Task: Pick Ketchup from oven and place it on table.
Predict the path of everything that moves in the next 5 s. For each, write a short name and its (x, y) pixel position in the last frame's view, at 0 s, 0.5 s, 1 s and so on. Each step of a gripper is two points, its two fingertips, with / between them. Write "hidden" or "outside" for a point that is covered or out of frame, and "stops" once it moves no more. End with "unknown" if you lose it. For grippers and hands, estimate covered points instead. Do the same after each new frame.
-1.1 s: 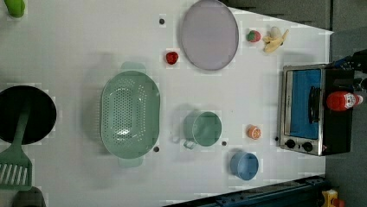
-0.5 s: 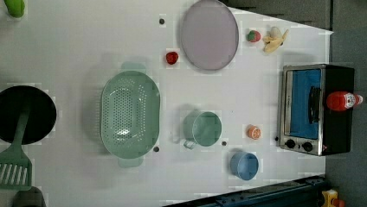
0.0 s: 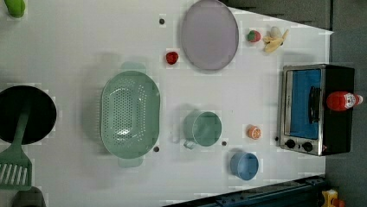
red ketchup bottle: (343, 101) (343, 101) (343, 101) (343, 101) (345, 102) (349, 103) hidden hidden (337, 78) (276, 95) (261, 100)
black robot gripper: outside outside outside (346, 89)/(346, 117) (340, 90)/(341, 114) (346, 93)/(346, 113) outside outside (318, 76)/(334, 89) (260, 96)/(278, 104) (247, 101)/(264, 111)

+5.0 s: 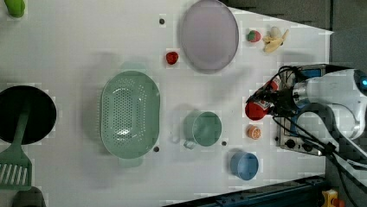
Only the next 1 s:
red ketchup bottle: (263, 100) (244, 104) (243, 106)
black robot gripper: (247, 101)/(264, 110) (240, 97)/(255, 115) (244, 104)/(259, 122)

